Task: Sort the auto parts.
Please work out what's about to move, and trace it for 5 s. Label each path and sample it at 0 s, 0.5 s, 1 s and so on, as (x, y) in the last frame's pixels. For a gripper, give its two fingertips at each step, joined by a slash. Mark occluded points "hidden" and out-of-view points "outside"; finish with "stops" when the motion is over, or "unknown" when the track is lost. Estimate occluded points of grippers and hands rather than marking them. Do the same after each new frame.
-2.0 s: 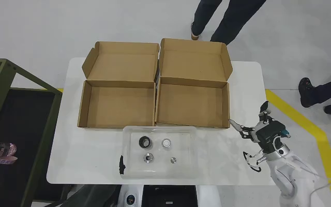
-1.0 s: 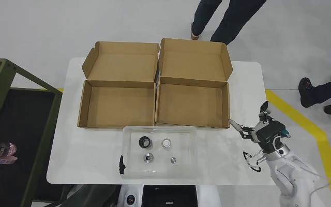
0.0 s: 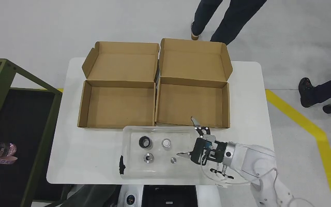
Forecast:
small white bottle: (166, 144) (166, 144) (166, 144) (166, 144) (166, 144) (165, 145) (163, 149) (168, 139) (176, 127) (178, 113) (173, 99)
robot's right gripper: (177, 155)/(190, 118) (167, 166)/(172, 128) (163, 170)/(165, 132) (163, 168)/(166, 132) (161, 156)/(164, 135) (159, 151)/(160, 141) (156, 155)/(157, 144) (164, 142)/(166, 130) (172, 129)/(175, 116) (173, 120)/(177, 108) (166, 101)/(171, 91)

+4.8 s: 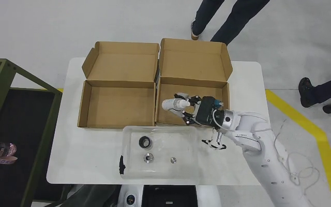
small white bottle: (175, 105) (170, 91) (171, 91) stops
robot's right gripper: (170, 108)/(174, 97) (165, 93)/(169, 84) (166, 90)/(171, 83) (166, 92)/(171, 85) (163, 97)/(172, 81) (160, 104)/(173, 78) (163, 132)/(175, 98) (166, 157)/(174, 121) (170, 170)/(174, 134) (170, 170)/(173, 137) (171, 168)/(173, 140)

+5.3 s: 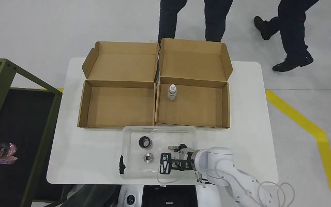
small metal fitting: (173, 160) (172, 159) (167, 152) (176, 137) (195, 127) (204, 120) (196, 110) (185, 100) hidden hidden hidden
robot's right gripper: (171, 165)/(172, 145) (170, 159)/(171, 155) (161, 153)/(162, 148) (175, 136)/(176, 132) (191, 129)/(193, 124) (198, 120)/(201, 115) (189, 109)/(191, 105) (179, 102)/(181, 98) (182, 97)/(184, 94) stops

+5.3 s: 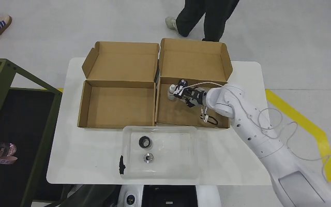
black cylindrical sleeve: (145, 142) (145, 142) (145, 142) (145, 142) (145, 142) (145, 142) (145, 142) (145, 143) (142, 144) (139, 144) (137, 137)
robot's right gripper: (180, 101)/(185, 90) (181, 100)/(187, 87) (171, 122)/(176, 105) (157, 141)/(160, 121) (149, 150)/(150, 128) (145, 154)/(146, 130) (144, 152)/(145, 130) (143, 151)/(143, 132) (139, 150)/(139, 136) (137, 152)/(137, 136) (135, 144)/(136, 127)

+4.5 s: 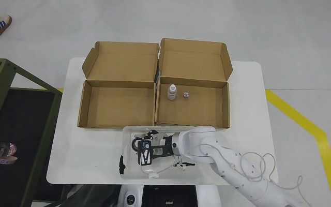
black cylindrical sleeve: (139, 144) (137, 137) (136, 126) (137, 114) (138, 103) (139, 95) stops
robot's right gripper: (137, 152)/(137, 136) (135, 144)/(136, 127) (133, 134)/(134, 117) (131, 118)/(133, 103) (129, 105)/(133, 91) (132, 102)/(136, 89) (135, 102)/(139, 90) (135, 103)/(141, 85) (123, 114)/(129, 86) (126, 141)/(129, 105) (137, 155)/(138, 119)

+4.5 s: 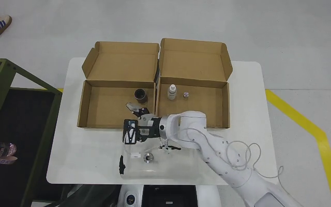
silver flanged bushing: (148, 158) hidden hidden hidden hidden hidden hidden hidden (142, 152) (140, 149) (138, 144)
robot's right gripper: (126, 141)/(129, 105) (137, 155)/(138, 119) (141, 168)/(141, 132) (144, 169)/(143, 136) (146, 168)/(145, 139) (145, 162)/(144, 143) (144, 158)/(144, 148) (141, 158)/(140, 147) (138, 158)/(137, 147) (135, 155)/(135, 142) (133, 151)/(133, 137)

